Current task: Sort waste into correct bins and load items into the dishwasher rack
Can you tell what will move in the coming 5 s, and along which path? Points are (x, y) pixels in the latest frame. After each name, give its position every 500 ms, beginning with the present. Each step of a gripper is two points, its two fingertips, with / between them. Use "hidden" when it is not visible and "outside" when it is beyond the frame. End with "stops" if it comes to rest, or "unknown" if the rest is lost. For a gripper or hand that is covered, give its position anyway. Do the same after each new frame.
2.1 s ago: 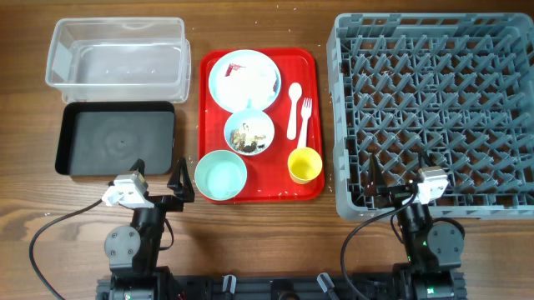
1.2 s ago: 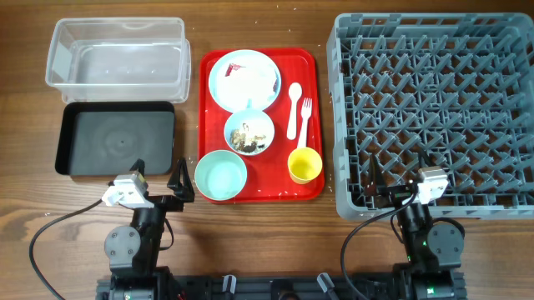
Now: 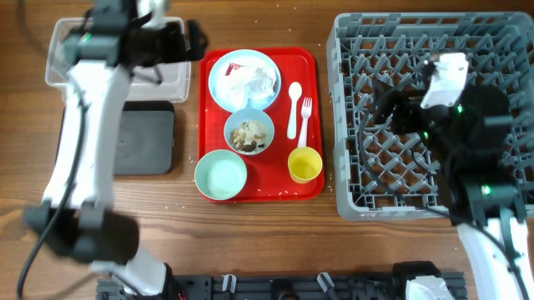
white crumpled napkin: (247, 84) (248, 83) (204, 51) (157, 58) (123, 68) stops
red wrapper: (251, 77) (253, 77) (261, 81) (262, 82) (252, 77) (212, 61) (173, 44) (137, 62) stops
light blue plate: (244, 81) (247, 81) (255, 82) (256, 82) stops
light blue bowl: (249, 132) (249, 132) (249, 132) (249, 132) (249, 132) (249, 132) (249, 132) (249, 132) (250, 132) (248, 128) (170, 132)
rice and food scraps: (249, 137) (249, 137) (249, 137) (249, 137) (249, 137) (249, 137) (249, 137) (249, 137) (250, 137) (249, 133) (167, 135)
robot's left gripper: (166, 46)/(208, 42) (232, 80)/(265, 84) (218, 59)/(218, 59) (95, 53)/(124, 36) (231, 39)/(264, 58) (260, 72)/(277, 92) (226, 51)/(226, 51) (128, 39)/(163, 28) (258, 108)/(281, 107) (275, 131)/(276, 131) (180, 106)/(181, 106)
robot's right gripper: (374, 82)/(423, 77) (353, 97)/(394, 93) (353, 97)/(394, 94) (353, 98)/(394, 94) (353, 98)/(394, 95) (353, 102)/(393, 99) stops

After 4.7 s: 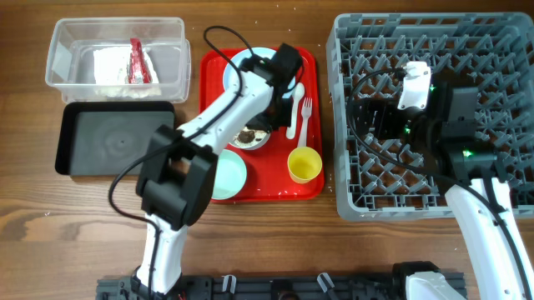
light blue bowl: (247, 127) (131, 134) (108, 105) (107, 104) (159, 96) (214, 106) (249, 128) stops
rice and food scraps: (249, 131) (126, 137) (113, 146) stops
yellow cup: (305, 165) (305, 165) (305, 165) (305, 165) (305, 165) (305, 165) (305, 165) (299, 132) (285, 90) (322, 99) (385, 167)
robot's left gripper: (272, 129)/(272, 129) (150, 117)/(150, 117) (99, 93)/(99, 93) (94, 91)/(94, 91) (111, 84)/(111, 84) (258, 112)/(258, 112) (273, 123)/(297, 132) (292, 155)/(292, 155) (270, 84)/(270, 84) (269, 86)/(271, 83) (226, 86)/(245, 85)
robot's right gripper: (352, 104)/(392, 102) (352, 103)/(392, 101) (352, 103)/(392, 102) (352, 103)/(392, 102) (352, 102)/(392, 101) (352, 103)/(392, 102) (352, 103)/(392, 102) (350, 103)/(388, 103) (298, 94)/(305, 72) (322, 77)/(328, 72) (381, 164)/(407, 174)

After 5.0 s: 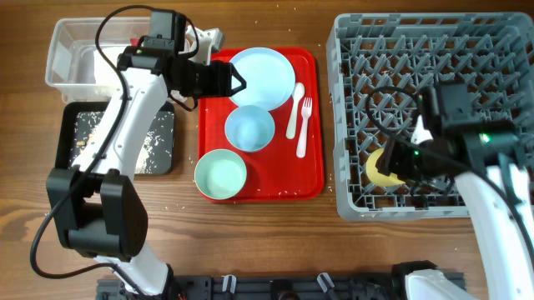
light blue bowl: (249, 128) (249, 128) (249, 128) hidden (386, 8) (376, 19) (359, 43) (355, 49) stops
yellow cup: (385, 167) (367, 191) stops
mint green bowl: (220, 174) (220, 174) (220, 174) (220, 174) (220, 174) (220, 174) (220, 174) (220, 174) (224, 169) (319, 107) (393, 67)
robot's left gripper: (226, 86)/(245, 85) (224, 86)/(244, 85) (177, 93)/(198, 86) (152, 97)/(188, 80) stops
robot's right gripper: (381, 164)/(407, 174) (355, 145)/(391, 155) (265, 108)/(284, 111) (288, 109)/(288, 109) outside (395, 11)/(396, 11) (346, 26)/(363, 11) (246, 103)/(282, 88) (244, 175)/(250, 176) (436, 106)/(437, 107) (403, 61)/(403, 61)

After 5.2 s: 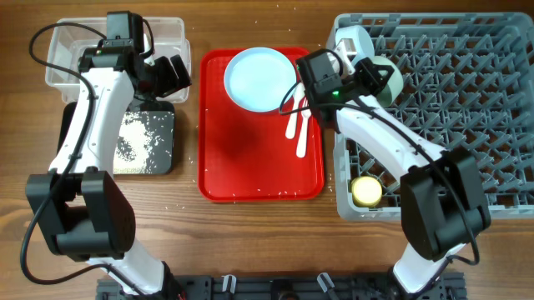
light blue plate: (259, 79) (259, 79) (259, 79) (259, 79) (259, 79) (259, 79) (259, 79) (252, 80) (262, 68) (319, 49) (385, 58)
light blue bowl: (355, 48) (346, 55) (346, 55) (346, 55) (349, 53) (353, 51) (353, 51) (353, 51) (353, 51) hidden (353, 51)
mint green bowl: (381, 81) (359, 115) (359, 118) (359, 118) (359, 115) stops
robot's right gripper: (391, 69)/(392, 69) (333, 88)/(355, 67) (280, 89)/(318, 77) (291, 95)/(326, 80) (294, 96)/(329, 80) (286, 61)/(322, 65) (270, 64)/(307, 67) (274, 72)/(296, 79) (266, 94)/(267, 94) (434, 25)/(435, 25) (445, 41)/(445, 41)

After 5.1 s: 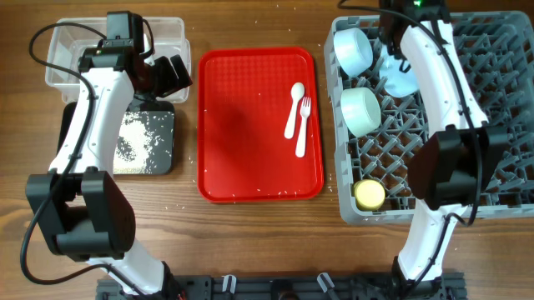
light blue plate: (398, 60) (388, 58) (379, 57) stops
white plastic spoon: (294, 110) (294, 110) (294, 110) (292, 109) (288, 108) (314, 115) (387, 128) (396, 172) (396, 172) hidden hidden
white plastic fork: (304, 127) (304, 127) (304, 127) (304, 127) (304, 127) (304, 127) (304, 127) (304, 127) (304, 127) (296, 125) (316, 132)
robot's right gripper: (436, 43)/(441, 42) (332, 6)/(371, 4) (268, 99)/(299, 102) (270, 106)/(295, 108) (280, 83)/(296, 87) (283, 92)/(284, 93) (437, 79)/(439, 79) (396, 83)/(414, 90) (279, 105)/(300, 105) (287, 115)/(302, 116) (304, 91)/(306, 91)

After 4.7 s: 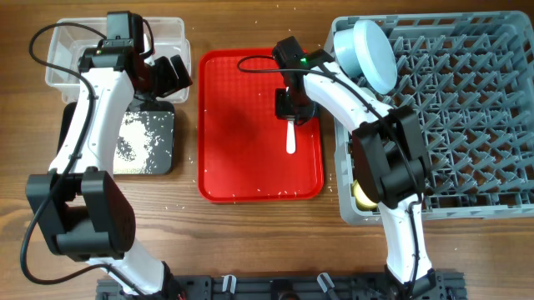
white plastic fork: (291, 124) (332, 137) (373, 150) (389, 155) stops
robot's left gripper: (152, 97)/(188, 80) (152, 97)/(188, 80) (152, 97)/(188, 80) (152, 97)/(188, 80) (152, 97)/(188, 80) (152, 97)/(188, 80) (150, 76)/(187, 60) (137, 155)/(175, 148) (136, 162)/(175, 157) stops
robot's right gripper: (290, 118)/(292, 118) (427, 65)/(429, 65) (406, 110)/(427, 118) (433, 93)/(490, 110) (400, 129)/(450, 128) (380, 154)/(424, 150) stops

